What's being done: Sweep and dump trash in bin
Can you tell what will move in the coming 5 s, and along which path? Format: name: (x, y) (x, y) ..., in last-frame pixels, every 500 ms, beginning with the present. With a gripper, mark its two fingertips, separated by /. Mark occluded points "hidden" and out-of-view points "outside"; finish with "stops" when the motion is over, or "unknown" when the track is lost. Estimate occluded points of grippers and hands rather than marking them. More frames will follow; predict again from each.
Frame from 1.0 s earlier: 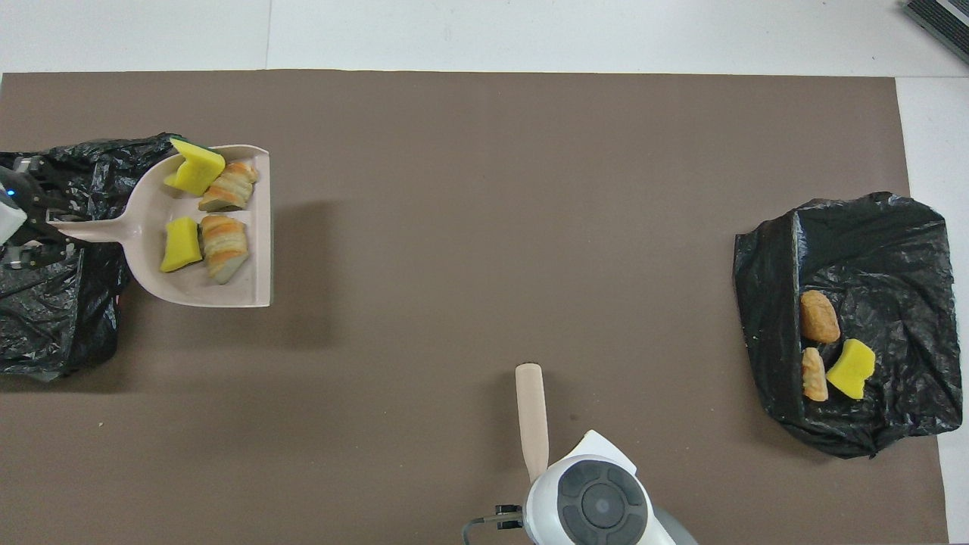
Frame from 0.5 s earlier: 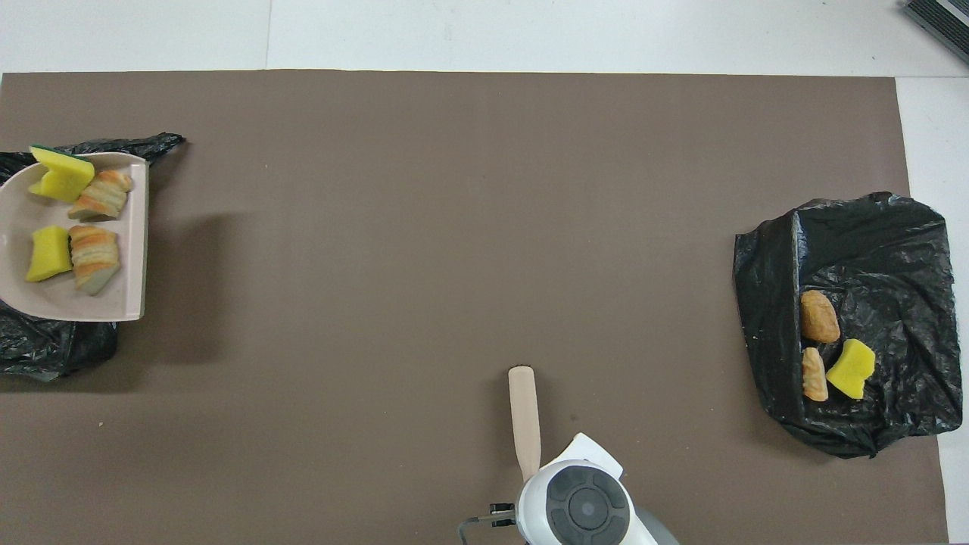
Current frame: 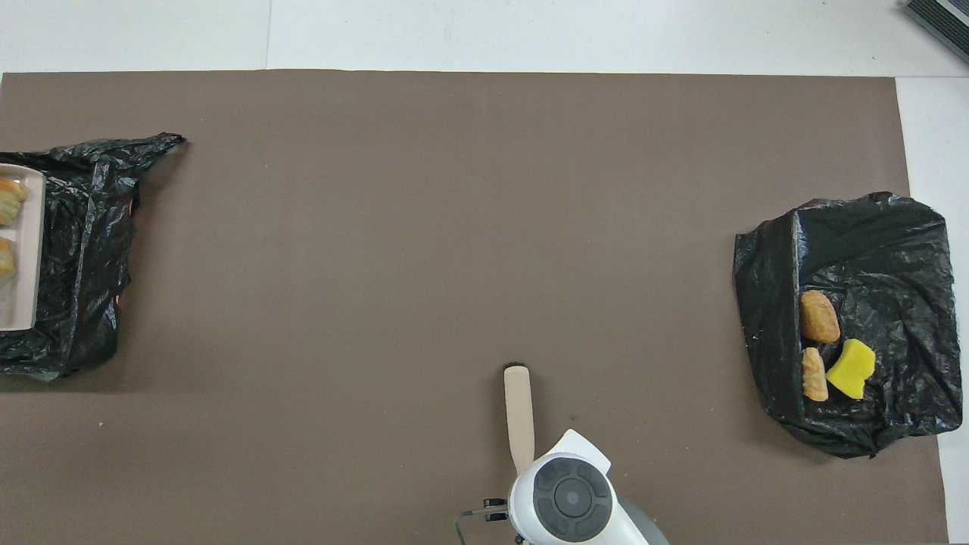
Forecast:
beige dustpan: (15, 247) hidden hidden hidden (50, 220) (145, 214) (258, 217) (382, 230) (476, 236) (488, 234) (494, 235)
striped bread piece: (6, 201) (13, 196) (50, 203) (47, 204) hidden hidden hidden (47, 204) stops
striped bread piece: (5, 259) (10, 249) (52, 253) (48, 253) hidden hidden hidden hidden (48, 253) stops
robot's left gripper: outside outside outside outside outside (54, 269)/(42, 249) (188, 290)/(170, 276) (356, 311)/(336, 303) (469, 306)/(449, 303) (513, 298)/(494, 299) (522, 288)/(482, 292)
robot's right gripper: (537, 505)/(517, 507) (549, 496)/(488, 501) (590, 409)/(525, 406) (697, 330)/(627, 323) (758, 310)/(682, 302) (810, 305)/(727, 298) (926, 303)/(837, 300) (933, 281)/(847, 276) (942, 294)/(855, 288) (941, 291)/(854, 287) (941, 281)/(854, 276)

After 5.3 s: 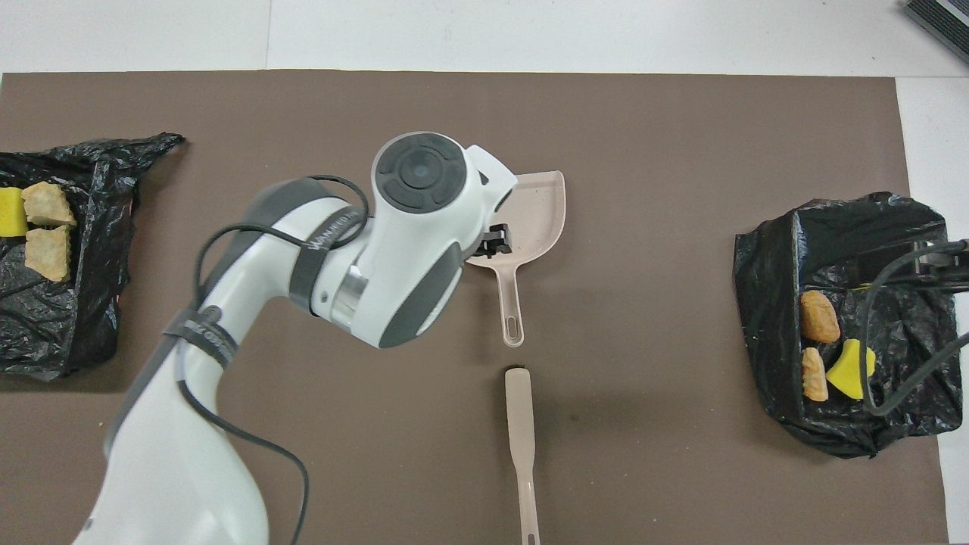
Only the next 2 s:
robot's left gripper: (480, 247)/(419, 252) (325, 201)/(256, 197) (156, 206)/(84, 195) (81, 207)/(2, 208) (60, 241)/outside

